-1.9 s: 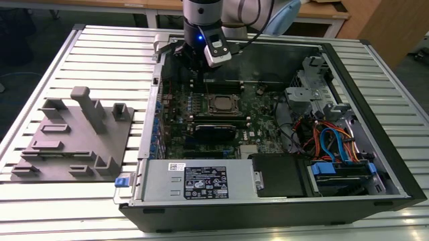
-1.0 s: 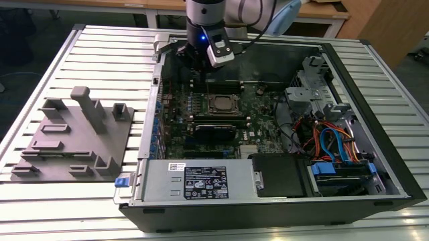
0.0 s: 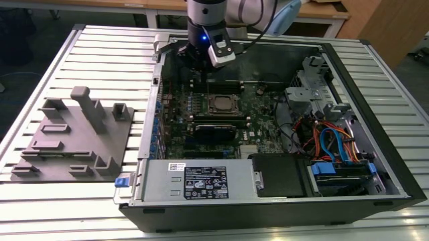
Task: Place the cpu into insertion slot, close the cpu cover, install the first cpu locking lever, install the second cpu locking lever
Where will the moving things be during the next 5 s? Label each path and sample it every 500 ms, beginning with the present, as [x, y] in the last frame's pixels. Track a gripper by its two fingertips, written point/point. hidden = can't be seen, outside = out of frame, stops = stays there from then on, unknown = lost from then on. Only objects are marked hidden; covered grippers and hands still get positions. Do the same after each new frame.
metal cpu locking lever: [208, 86] [209, 86] [210, 86] [212, 86] [214, 86] [216, 87] [218, 88] stops

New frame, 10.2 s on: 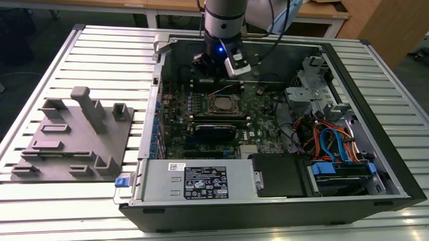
gripper: [216, 89]/[216, 89] [216, 90]/[216, 90] [217, 90]/[217, 90] [218, 90]/[218, 90] [219, 90]/[219, 90] [221, 90]/[221, 90] [222, 90]/[222, 90] [223, 90]/[223, 90] stops

